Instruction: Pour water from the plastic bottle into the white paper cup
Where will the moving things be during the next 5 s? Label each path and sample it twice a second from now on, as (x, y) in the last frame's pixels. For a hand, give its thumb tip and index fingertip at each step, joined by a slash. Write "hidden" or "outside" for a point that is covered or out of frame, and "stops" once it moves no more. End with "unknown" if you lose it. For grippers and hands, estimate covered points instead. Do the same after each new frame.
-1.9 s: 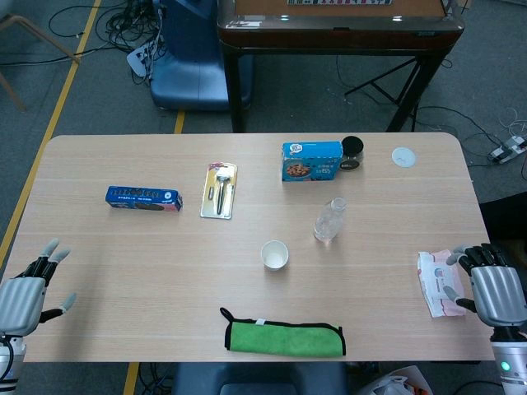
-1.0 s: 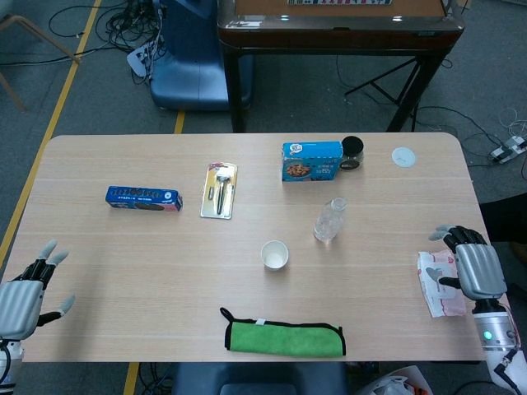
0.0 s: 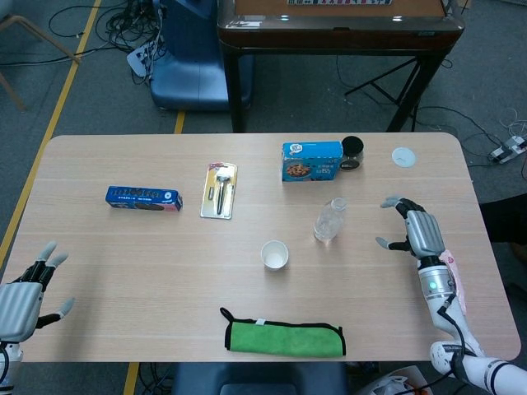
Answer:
left robot hand: (73, 299)/(68, 254) (72, 299)/(65, 254) (69, 298)/(62, 255) (67, 298)/(59, 255) (65, 298)/(57, 254) stops
right robot hand: (376, 239)/(380, 206) (356, 237)/(359, 205) (342, 238)/(343, 206) (333, 238)/(334, 207) (325, 237)/(329, 207) (322, 234)/(326, 206) (320, 232)/(321, 205) (322, 232)/(318, 205) (327, 234)/(319, 205) (328, 234)/(317, 205) (325, 233)/(314, 204)

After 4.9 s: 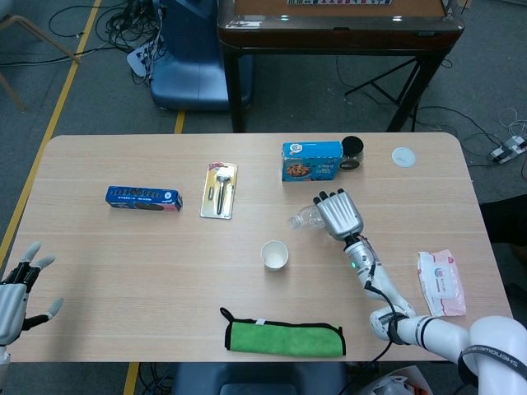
left robot hand: (62, 299)/(54, 257) (61, 299)/(55, 259) (62, 300)/(57, 266) (62, 300)/(58, 268) (62, 300)/(58, 269) (61, 300)/(57, 272) stops
right robot hand: (326, 233)/(315, 204) (323, 235)/(310, 206) (318, 233)/(304, 207) stops

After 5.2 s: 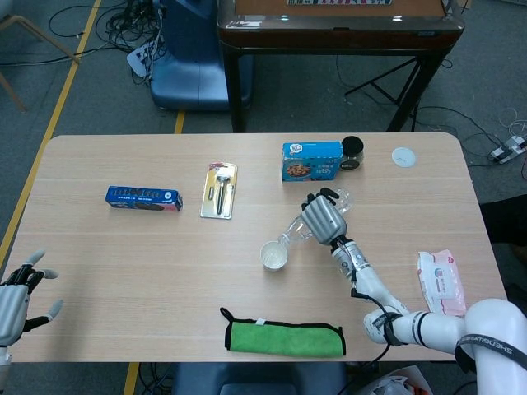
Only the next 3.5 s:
clear plastic bottle: (316, 216) (313, 223) (331, 220) (344, 221) (343, 226) stops
left robot hand: (62, 300)/(58, 276) (62, 301)/(58, 276) (64, 303)/(61, 277) (65, 304)/(62, 277) (65, 304)/(63, 277) (65, 304)/(63, 278) (69, 304)/(66, 279) (73, 304)/(70, 279)
right robot hand: (318, 232)/(304, 210) (321, 238)/(308, 211) (330, 236)/(326, 207) (339, 237)/(343, 209) (339, 241)/(344, 213) (341, 245)/(343, 208) (371, 255)/(370, 211) (406, 275)/(402, 230)

